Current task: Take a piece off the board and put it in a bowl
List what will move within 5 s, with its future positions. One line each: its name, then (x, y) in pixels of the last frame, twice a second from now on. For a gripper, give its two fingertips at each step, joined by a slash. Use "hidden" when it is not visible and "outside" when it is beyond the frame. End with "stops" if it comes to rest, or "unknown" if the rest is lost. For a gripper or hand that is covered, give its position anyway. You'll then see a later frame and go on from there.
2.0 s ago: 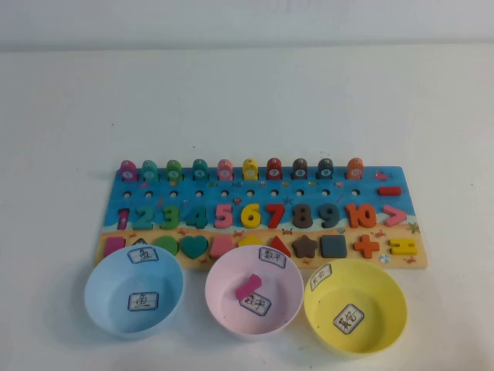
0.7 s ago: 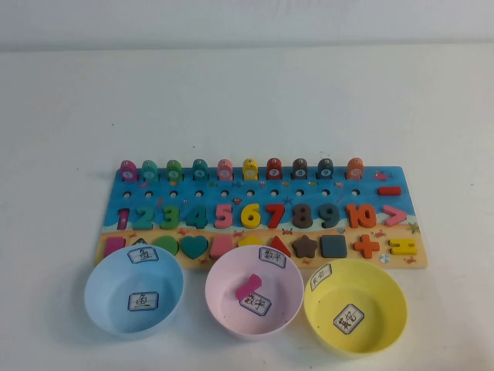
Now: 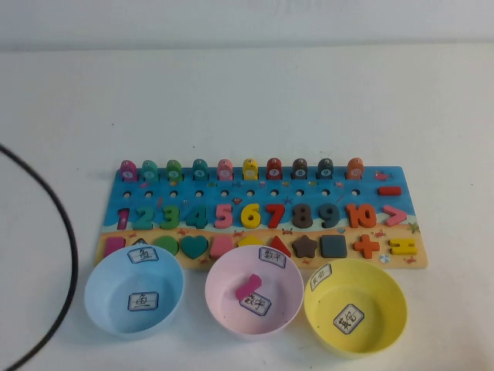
robot's left gripper: outside (24, 132)/(24, 132) (102, 128)/(102, 128) (109, 154)/(121, 155) (113, 162)/(131, 163) (121, 148)/(137, 149) (111, 124)/(128, 125) (109, 152)/(127, 154) (118, 172)/(136, 173) stops

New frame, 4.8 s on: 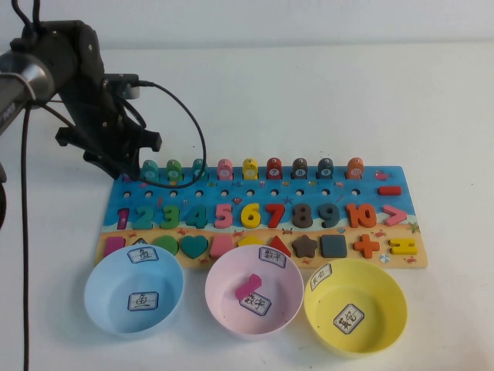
magenta wooden fish piece: (129, 171) (129, 171) (123, 157) (112, 135) (103, 117) hidden hidden hidden (155, 278) stops
robot's left gripper: (121, 174)/(133, 174) (121, 174)/(133, 174) (121, 168)/(133, 169) (120, 156)/(133, 157) (74, 141)/(89, 144) (133, 261)/(146, 266) (146, 276)/(160, 282) (137, 238)/(161, 247) (95, 245)/(95, 245) (73, 283)/(73, 284) (47, 283)/(47, 283)

